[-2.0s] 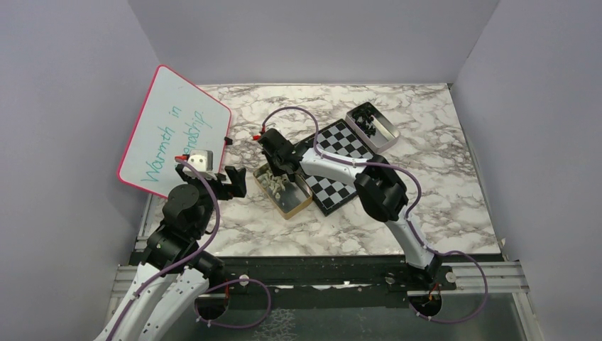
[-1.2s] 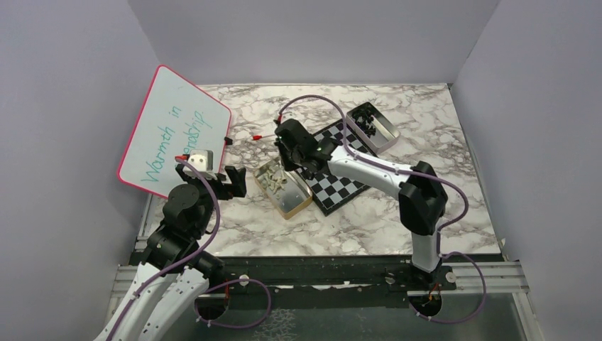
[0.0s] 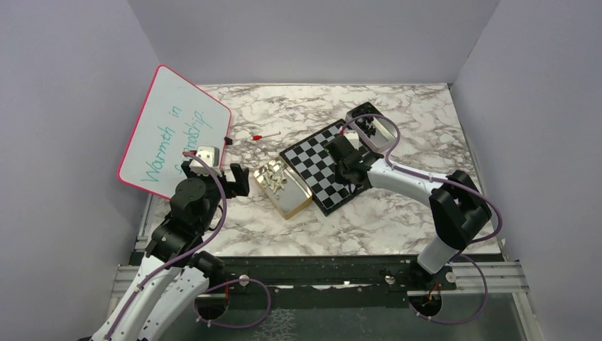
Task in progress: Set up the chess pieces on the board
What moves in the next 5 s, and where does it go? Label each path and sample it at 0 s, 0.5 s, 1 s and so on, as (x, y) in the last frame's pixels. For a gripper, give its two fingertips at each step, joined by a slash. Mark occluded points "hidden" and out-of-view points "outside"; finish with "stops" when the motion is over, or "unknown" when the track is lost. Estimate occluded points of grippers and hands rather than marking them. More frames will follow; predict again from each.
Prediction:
robot's right gripper: (342, 176)/(344, 176) (344, 175)/(347, 175) (344, 176)/(347, 176) (344, 177)/(349, 177) (335, 159)/(341, 159) (304, 165)/(310, 164) (282, 179)/(287, 177) (274, 185)/(279, 184) (274, 192)/(279, 191) stops

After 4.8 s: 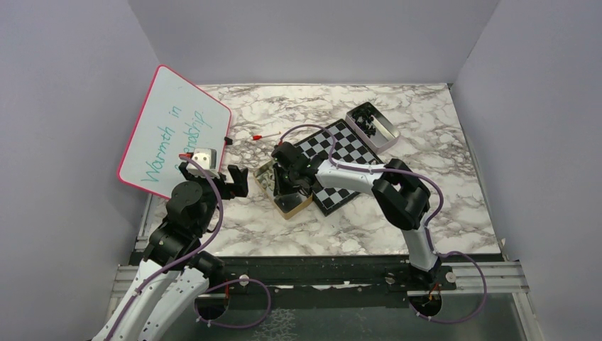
white chess pawn: (277, 194) hidden hidden hidden hidden hidden (338, 185) stops
robot's right gripper: (275, 195)/(277, 195) (283, 190)/(285, 190) (313, 180)/(315, 179) (338, 180)/(340, 179) (337, 181)/(340, 181) (336, 181)/(339, 181) (335, 182)/(339, 182) stops

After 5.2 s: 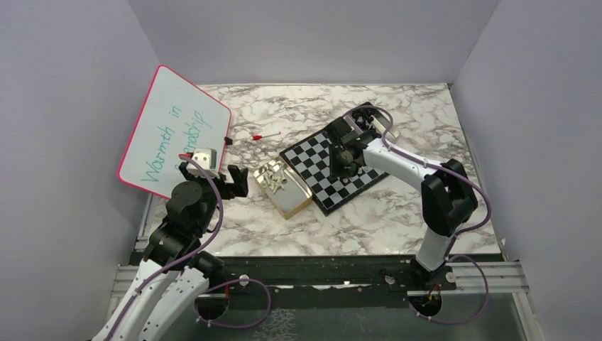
white chess pawn: (283, 187) (283, 187) (283, 187) hidden hidden hidden hidden (291, 216) stops
robot's left gripper: (216, 166)/(246, 168) (215, 166)/(246, 168) (214, 166)/(245, 168) (214, 166)/(245, 168) (214, 166)/(245, 168) (216, 165)/(247, 168) (271, 179)/(284, 201) (287, 189)/(288, 212) (291, 194)/(289, 215) (294, 205)/(291, 218) (295, 212)/(294, 218)
robot's right gripper: (333, 178)/(340, 178) (301, 163)/(308, 162) (278, 184)/(284, 181) (278, 185)/(283, 182) (282, 186)/(285, 184) (289, 182)/(290, 182) (302, 194)/(304, 193) (302, 212)/(303, 211) (291, 214)/(292, 213) stops

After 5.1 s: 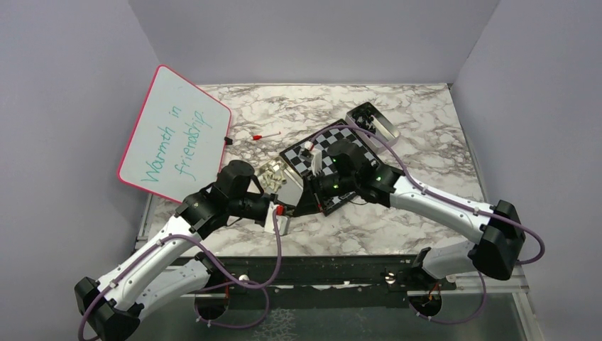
white chess pawn: (287, 215) (297, 203) (309, 194) (307, 178) hidden hidden hidden hidden hidden hidden hidden
robot's left gripper: (295, 213)/(295, 214) (301, 199)/(301, 200) (306, 189)/(306, 190) (296, 179)/(307, 207) (281, 176)/(300, 197) (262, 175)/(287, 189) (255, 171)/(282, 185) stops
robot's right gripper: (295, 213)/(295, 212) (301, 198)/(302, 197) (307, 187)/(308, 187) (316, 175)/(317, 175) (345, 164)/(346, 164) (365, 166)/(367, 166) (368, 171)/(370, 171) stops

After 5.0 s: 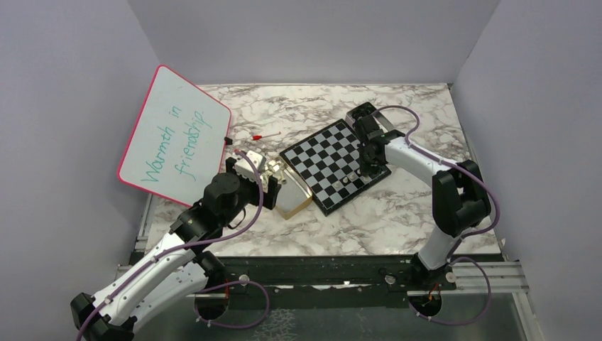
robot's left gripper: (253, 171)/(280, 184) (253, 172)/(280, 185) (254, 175)/(280, 187) (265, 166)/(277, 168) (279, 169)/(285, 168) (280, 177)/(286, 176) (283, 177)/(287, 177) (282, 174)/(286, 175) (290, 171)/(293, 173) (300, 186)/(302, 190) (303, 190)/(305, 194)
robot's right gripper: (366, 174)/(370, 174) (365, 172)/(371, 172) (364, 162)/(373, 162) (364, 155)/(372, 155) (366, 164)/(374, 165) (367, 166)/(374, 166) (367, 168)/(374, 168) (363, 168)/(370, 169) (344, 174)/(350, 174) (324, 177)/(329, 179) (312, 180)/(317, 182)

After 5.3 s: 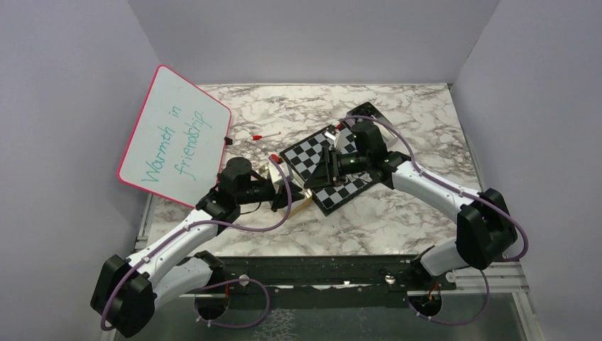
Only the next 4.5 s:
white chess pawn: (308, 193) (308, 194) (309, 191) (333, 180) hidden hidden hidden hidden hidden hidden
robot's left gripper: (304, 191)/(305, 195) (304, 192)/(305, 196) (298, 180)/(307, 204) (286, 172)/(302, 194) (265, 168)/(287, 178) (259, 180)/(282, 185) (257, 178)/(280, 183) (255, 177)/(279, 182) stops
robot's right gripper: (305, 185)/(310, 187) (304, 189)/(307, 189) (308, 184)/(310, 184) (334, 175)/(337, 174) (353, 178)/(356, 178) (354, 182)/(356, 182) (354, 184)/(357, 184) (355, 180)/(359, 180) stops

